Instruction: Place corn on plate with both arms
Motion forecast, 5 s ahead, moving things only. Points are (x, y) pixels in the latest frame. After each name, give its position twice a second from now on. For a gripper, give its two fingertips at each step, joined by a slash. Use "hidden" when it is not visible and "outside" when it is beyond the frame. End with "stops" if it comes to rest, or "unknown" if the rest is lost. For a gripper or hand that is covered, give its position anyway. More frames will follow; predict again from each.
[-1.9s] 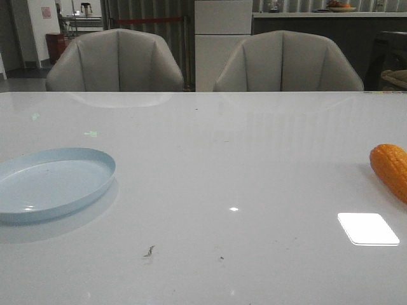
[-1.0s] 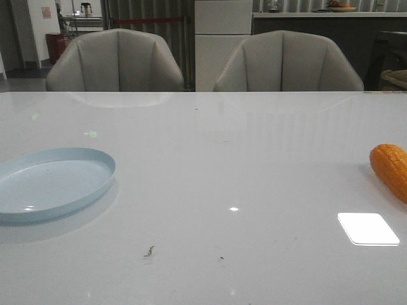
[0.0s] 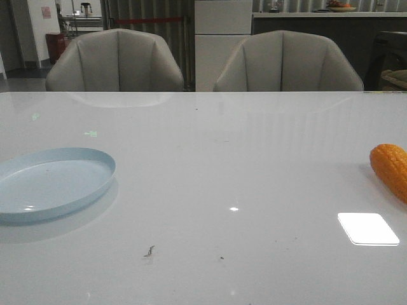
light blue plate: (43, 184) (43, 184) (43, 184) (43, 184) (43, 184) (43, 184) (43, 184) (49, 177) (56, 168) (80, 135) (147, 106)
robot's left gripper: outside outside outside outside outside outside outside/(20, 163) outside/(13, 184) outside (16, 127)/(24, 125) (81, 109)/(88, 105)

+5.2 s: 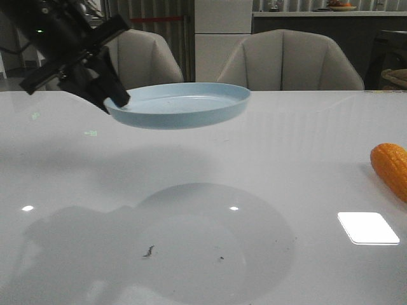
light blue plate: (177, 105) (229, 155) (215, 194) (213, 208) stops
orange corn cob: (401, 175) (401, 175) (401, 175) (401, 175) (401, 175) (401, 175) (401, 175) (403, 171) (367, 152) (270, 129) (224, 191)
robot's left gripper: (118, 113)/(125, 109) (164, 156)/(172, 152) (150, 186)/(160, 182) (137, 165)/(155, 158) (35, 42)/(54, 42) outside outside outside outside outside outside
robot's right gripper: outside outside outside outside outside (398, 116)/outside (385, 157)/outside (389, 181)/outside (360, 132)/(393, 134) (238, 135)/(267, 130) (187, 213)/(217, 201)

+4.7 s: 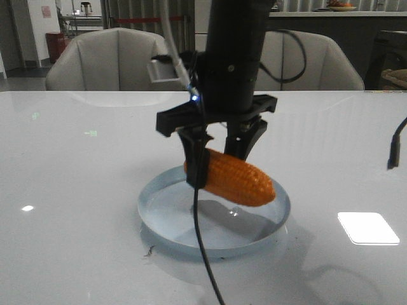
orange corn cob: (230, 177) (219, 203) stops
robot's right gripper: (198, 185)/(228, 175) (182, 215)/(216, 201) (209, 76)/(245, 74) outside outside outside outside outside outside outside outside

